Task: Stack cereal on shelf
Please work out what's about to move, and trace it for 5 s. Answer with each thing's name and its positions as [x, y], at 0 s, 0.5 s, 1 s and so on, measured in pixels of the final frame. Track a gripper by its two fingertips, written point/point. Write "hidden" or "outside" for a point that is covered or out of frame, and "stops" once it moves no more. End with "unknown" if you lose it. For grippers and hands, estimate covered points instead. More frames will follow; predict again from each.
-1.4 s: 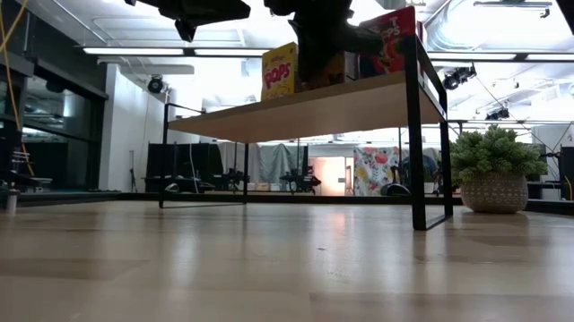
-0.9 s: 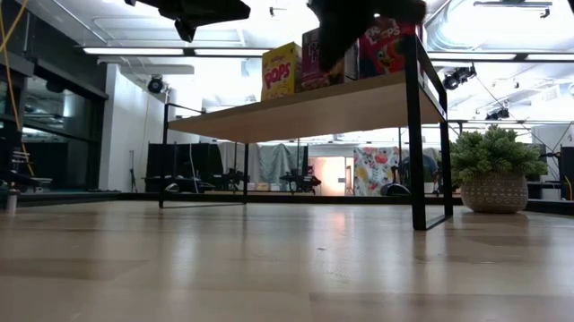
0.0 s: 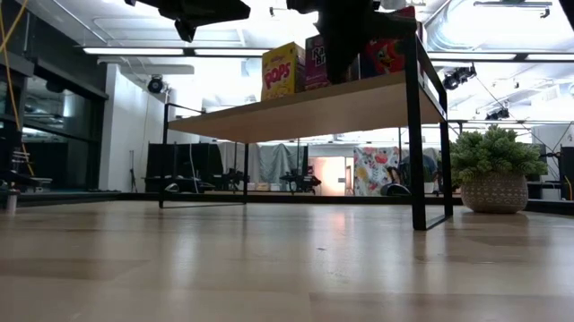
robot's left gripper: [250, 13]/[250, 13] outside outside outside [230, 24]/[230, 24] [176, 52]/[176, 52] [146, 83]/[146, 83] [148, 79]/[148, 79] stops
robot's right gripper: [333, 80]/[333, 80] [329, 5]/[329, 5] outside outside [499, 22]/[499, 22] [496, 24]/[496, 24] [495, 23]/[495, 23] [501, 34]/[501, 35] outside [480, 5]/[480, 5] [464, 36]/[464, 36]

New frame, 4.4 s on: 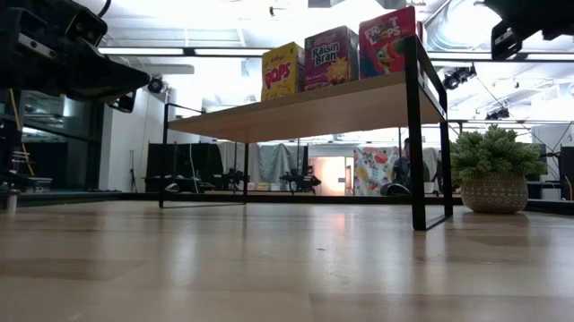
robot's right gripper: outside [465, 35]/[465, 35] [463, 45]/[463, 45] [475, 54]/[475, 54] [476, 64]/[476, 64] stops

